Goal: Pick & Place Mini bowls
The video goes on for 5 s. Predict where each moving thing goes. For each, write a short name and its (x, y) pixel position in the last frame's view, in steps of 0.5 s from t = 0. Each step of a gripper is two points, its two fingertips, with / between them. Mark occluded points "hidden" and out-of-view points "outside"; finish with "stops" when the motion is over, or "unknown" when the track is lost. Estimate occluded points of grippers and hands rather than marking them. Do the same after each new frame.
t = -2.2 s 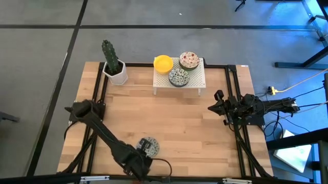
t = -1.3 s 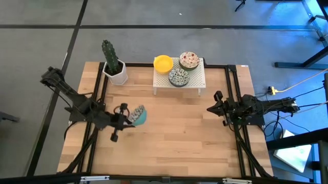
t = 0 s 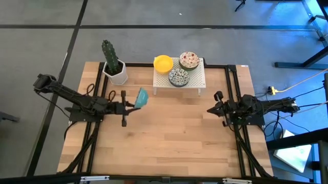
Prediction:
teal mini bowl with patterned interior: (141, 98) (141, 94) (143, 81) (155, 66) (173, 66) (179, 75) stops
robot's left gripper: (141, 108)/(141, 108) (142, 103)/(142, 103) (145, 90)/(145, 90) (157, 77)/(157, 77) (172, 76)/(172, 77) (177, 79)/(177, 79) (176, 81)/(176, 81) (176, 82)/(176, 83) (176, 83)/(175, 85) (176, 79)/(174, 82) (175, 80)/(173, 83)

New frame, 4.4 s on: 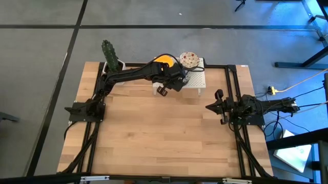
robot's left gripper: (176, 80)/(174, 82) (174, 80)/(173, 83) (177, 76)/(175, 80) (178, 80)/(176, 83) (149, 79)/(149, 79) (137, 78)/(137, 78) (137, 93)/(137, 93) (137, 96)/(137, 96) (133, 85)/(133, 85) (126, 90)/(126, 90) (129, 92)/(129, 92)
robot's right gripper: (205, 108)/(205, 108) (205, 108)/(205, 108) (205, 108)/(205, 108) (205, 109)/(205, 109) (205, 111)/(205, 110) (206, 108)/(206, 108) (211, 103)/(211, 103) (217, 98)/(217, 98) (208, 101)/(208, 101) (205, 102)/(205, 102) (204, 104)/(204, 103)

